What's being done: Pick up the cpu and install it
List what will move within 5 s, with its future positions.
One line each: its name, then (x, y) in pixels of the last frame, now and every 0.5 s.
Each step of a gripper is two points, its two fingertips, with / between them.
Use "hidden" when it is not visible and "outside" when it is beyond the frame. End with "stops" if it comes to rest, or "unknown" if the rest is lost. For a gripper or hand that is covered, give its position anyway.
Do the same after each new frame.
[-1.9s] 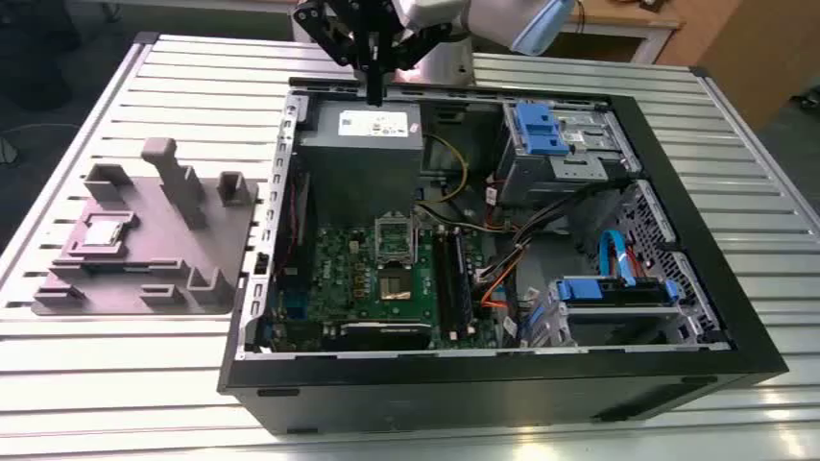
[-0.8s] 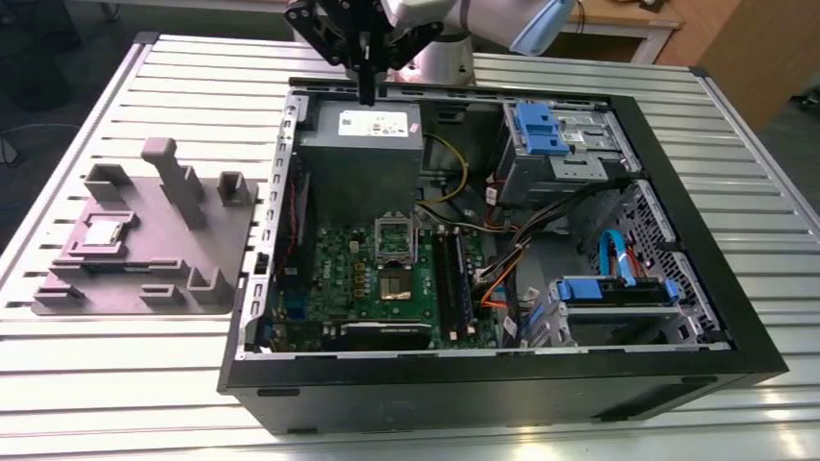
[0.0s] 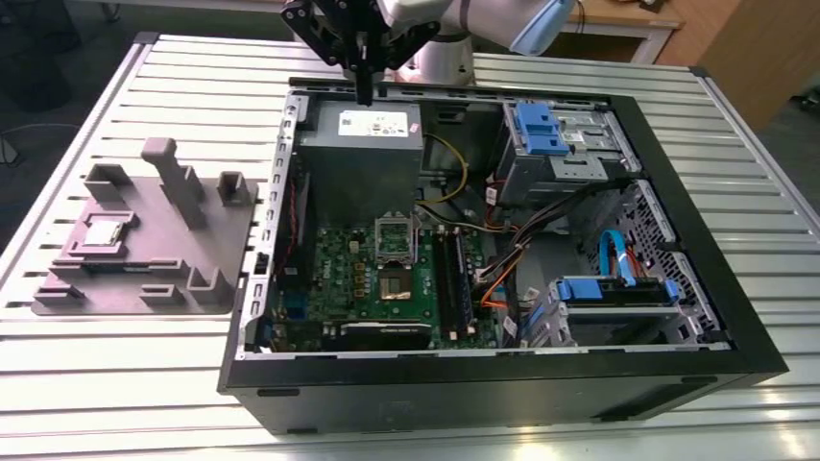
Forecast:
gripper: (367, 104)/(367, 104) (366, 104)/(366, 104) (365, 104)/(365, 104) (364, 104)/(364, 104) (354, 107)/(354, 107) (345, 107)/(345, 107) stops

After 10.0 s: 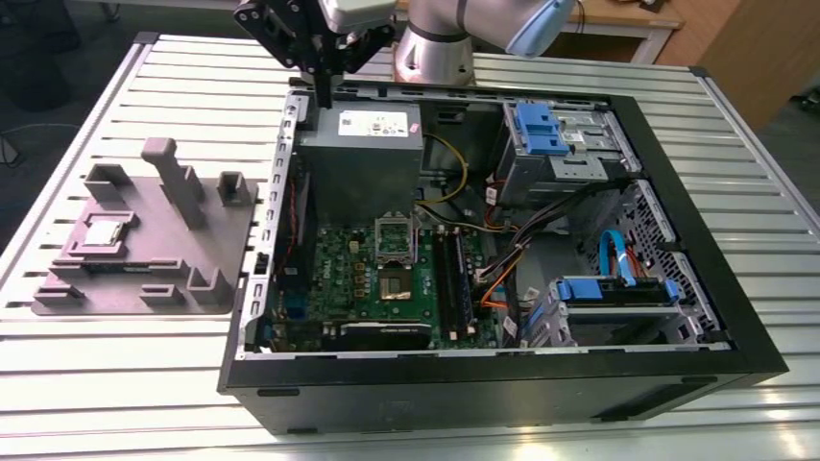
gripper: (328, 108)/(328, 108) (327, 108)/(327, 108) (326, 108)/(326, 108) (325, 108)/(324, 108) (323, 108)/(323, 108) (322, 108)/(322, 108) (316, 108)/(315, 108) (313, 108)/(313, 108) stops

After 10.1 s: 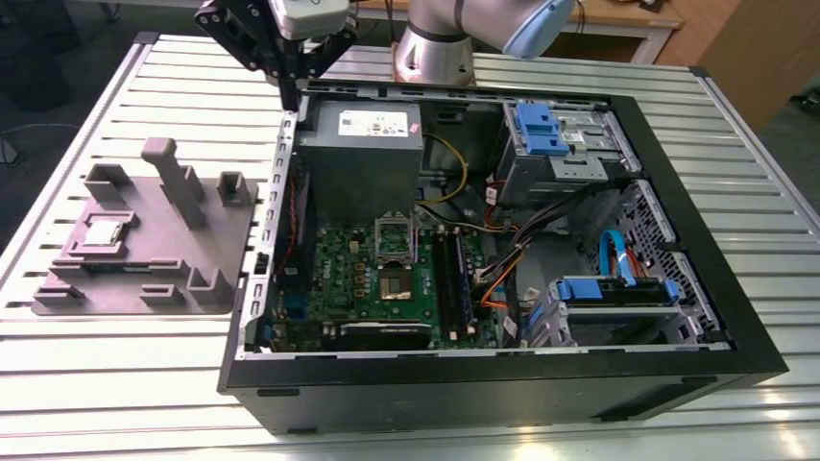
gripper: (295, 112)/(295, 112) (293, 112)/(293, 112) (291, 112)/(291, 112) (291, 112)/(291, 112) (290, 112)/(290, 112) (287, 112)/(287, 112) (283, 112)/(283, 112) (279, 112)/(279, 112) (276, 112)/(276, 112) stops

